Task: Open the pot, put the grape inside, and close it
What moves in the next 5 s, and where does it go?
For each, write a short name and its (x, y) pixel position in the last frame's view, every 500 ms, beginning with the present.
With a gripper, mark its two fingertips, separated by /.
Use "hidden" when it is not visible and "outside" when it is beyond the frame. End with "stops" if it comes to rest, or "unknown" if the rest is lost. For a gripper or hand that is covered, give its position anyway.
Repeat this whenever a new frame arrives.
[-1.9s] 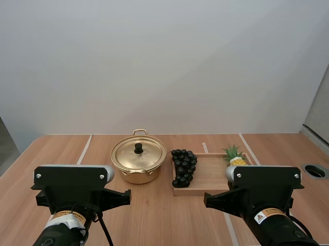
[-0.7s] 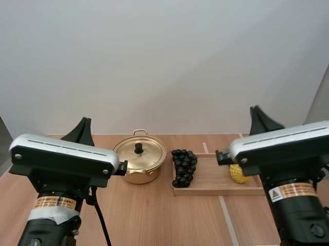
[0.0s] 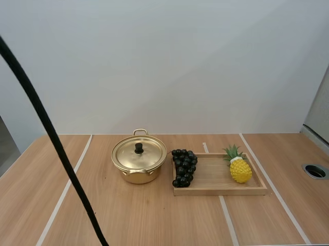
robot's left gripper: outside outside outside outside (66, 11)/(105, 16) (95, 76)/(126, 79) (107, 112)/(134, 116) (113, 121)/(137, 126) (124, 128)/(145, 131) (130, 137)/(150, 141) (131, 138)/(150, 144)

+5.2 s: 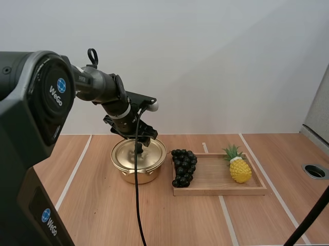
gold pot lid with black knob: (139, 153) (138, 153) (136, 135) (129, 90) (78, 39) hidden hidden hidden hidden hidden hidden
robot's left gripper: (130, 136)/(149, 143) (137, 146)/(145, 148) (137, 126)/(144, 128) (130, 77)/(139, 79) (81, 23)/(94, 28) outside/(34, 1) outside outside stops
robot's right gripper: outside outside outside outside outside outside (195, 50)/(219, 51) (188, 70)/(210, 71) (165, 127)/(186, 129) (178, 148)/(199, 146) (182, 153)/(203, 150)

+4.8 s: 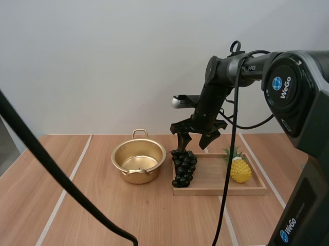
bunch of dark grapes: (184, 167) (184, 167) (185, 168) (184, 168) (184, 156) (184, 126) (184, 96) (177, 65) (152, 83) (129, 113) (132, 125)
robot's right gripper: (181, 149)/(202, 146) (178, 159)/(198, 155) (180, 163)/(200, 156) (174, 164)/(194, 159) (177, 172)/(196, 167) (177, 154)/(192, 150) (173, 109)/(189, 105) (168, 62)/(186, 57) (141, 83)/(155, 79) (123, 117)/(134, 106) (128, 133)/(138, 122)

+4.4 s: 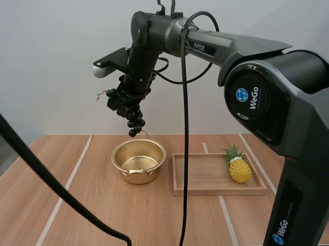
bunch of dark grapes: (129, 110) (132, 123) (135, 135) (138, 148) (137, 154) stops
robot's right gripper: (122, 113)/(134, 103) (128, 129)/(138, 118) (130, 143)/(139, 133) (134, 148)/(143, 138) (136, 160)/(144, 150) (135, 169)/(144, 159) (136, 170)/(144, 160) (136, 170)/(144, 161) (138, 170)/(146, 162) (135, 173)/(149, 160) (133, 160)/(147, 146)

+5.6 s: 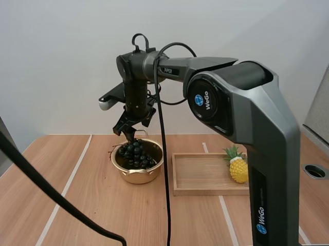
gold pot lid with black knob: hidden hidden hidden hidden hidden (97, 30) (113, 81) (119, 113) (125, 130) (132, 143) (134, 147)
robot's left gripper: outside outside outside outside outside (95, 14)/(106, 18) (111, 75)/(121, 77) (120, 106)/(128, 108) (129, 119)/(136, 121) (132, 136)/(139, 138) (135, 137)/(142, 140)
robot's right gripper: (130, 137)/(145, 123) (127, 86)/(147, 73) (174, 8)/outside outside outside outside outside outside outside stops

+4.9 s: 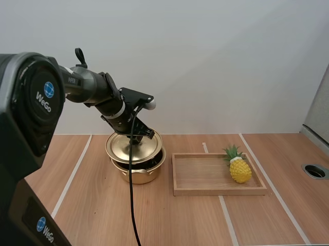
gold pot lid with black knob: (134, 146) (135, 152) stops
robot's left gripper: (135, 136)/(141, 138) (136, 143)/(142, 146) (139, 144)/(145, 147) (138, 148)/(144, 151) (133, 144)/(150, 152) (132, 138)/(150, 146) (118, 69)/(141, 74) outside outside outside outside
robot's right gripper: outside outside outside outside outside outside outside outside outside outside (292, 22)/(292, 22)

